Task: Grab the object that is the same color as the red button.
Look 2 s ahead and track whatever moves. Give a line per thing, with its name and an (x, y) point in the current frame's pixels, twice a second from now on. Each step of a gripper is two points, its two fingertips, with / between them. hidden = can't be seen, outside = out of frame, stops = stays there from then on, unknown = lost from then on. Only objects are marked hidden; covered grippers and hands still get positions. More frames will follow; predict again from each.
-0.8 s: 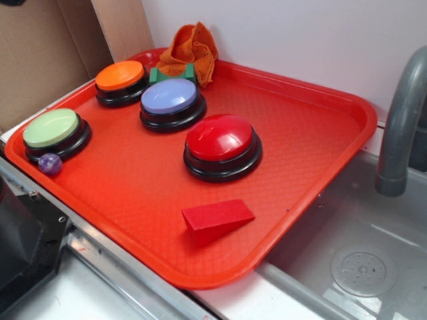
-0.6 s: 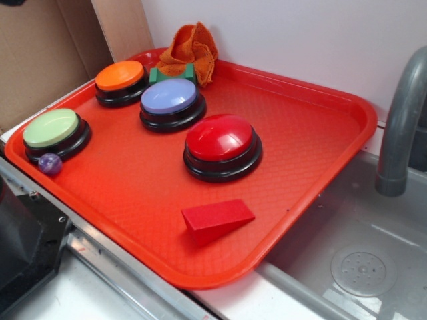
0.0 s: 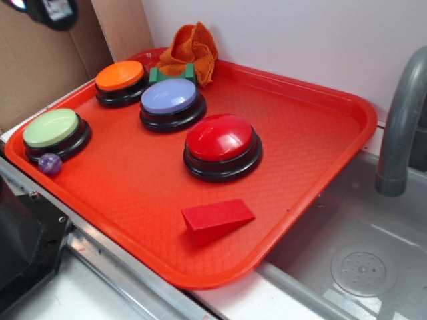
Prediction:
robot's right gripper: (41, 12)/(67, 25) (127, 91)/(156, 119) (168, 164)/(198, 195) (188, 212)/(218, 248) (191, 224)/(216, 255)

